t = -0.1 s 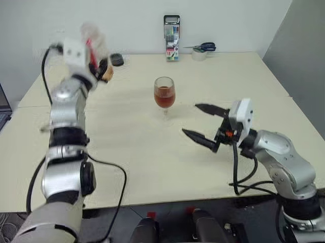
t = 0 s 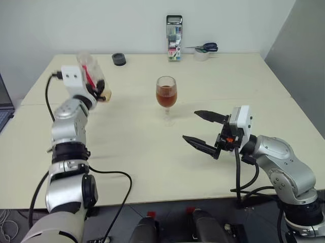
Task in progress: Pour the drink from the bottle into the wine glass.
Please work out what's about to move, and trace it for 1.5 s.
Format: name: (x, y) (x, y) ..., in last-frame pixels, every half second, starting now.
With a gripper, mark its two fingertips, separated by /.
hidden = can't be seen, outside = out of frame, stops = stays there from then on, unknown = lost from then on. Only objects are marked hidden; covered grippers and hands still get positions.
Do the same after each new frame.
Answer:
clear plastic bottle: (94, 78) (97, 88) (100, 99) (103, 106)
left gripper: (84, 81)/(103, 79) (89, 94)/(108, 92) (94, 107)/(113, 105) (99, 117)/(117, 116)

